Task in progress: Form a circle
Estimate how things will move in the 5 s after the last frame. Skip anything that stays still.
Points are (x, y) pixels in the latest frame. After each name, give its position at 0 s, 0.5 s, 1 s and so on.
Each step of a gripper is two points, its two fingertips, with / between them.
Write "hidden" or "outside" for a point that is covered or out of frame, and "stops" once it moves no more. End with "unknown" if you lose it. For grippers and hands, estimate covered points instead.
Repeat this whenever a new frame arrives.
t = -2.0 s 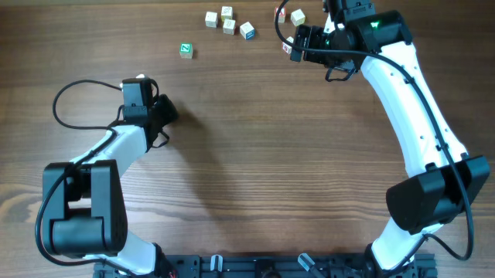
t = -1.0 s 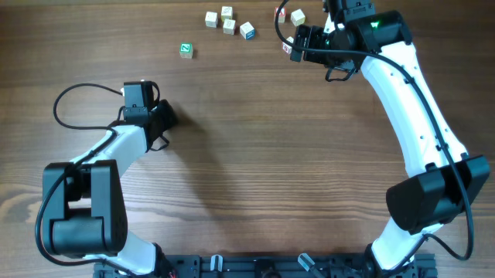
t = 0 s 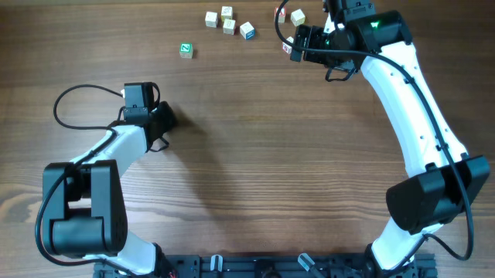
robot's left gripper: (164, 118)/(164, 118) (173, 111)/(173, 111) (165, 69)/(165, 69) (126, 59)/(127, 59) (147, 76)/(147, 76) (125, 63)/(125, 63) (142, 62)/(142, 62) (147, 90)/(147, 90) (146, 96)/(146, 96) (145, 98)/(145, 98) (146, 104)/(146, 104)

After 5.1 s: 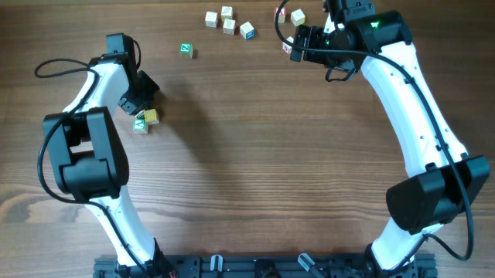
robot's left gripper: (146, 104)/(146, 104) (145, 106)/(145, 105) (144, 106)/(144, 106) (146, 73)/(146, 73) (137, 97)/(137, 97) (127, 191)/(128, 190) (112, 178)/(145, 160) (111, 185)/(151, 164) stops
robot's right gripper: (295, 50)/(333, 59) (295, 50)/(333, 59) (295, 50)/(333, 59) (295, 50)/(333, 59) (295, 52)/(334, 61) (296, 53)/(334, 62) (402, 82)/(465, 87) (447, 163)/outside (418, 111)/(474, 119) (367, 138)/(406, 142) (366, 139)/(405, 142)

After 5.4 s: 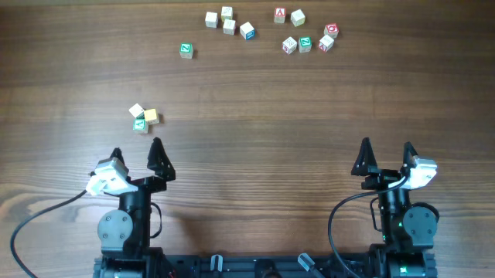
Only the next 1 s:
robot's left gripper: (119, 146)/(157, 136) (129, 146)/(171, 145) (130, 146)/(171, 145)

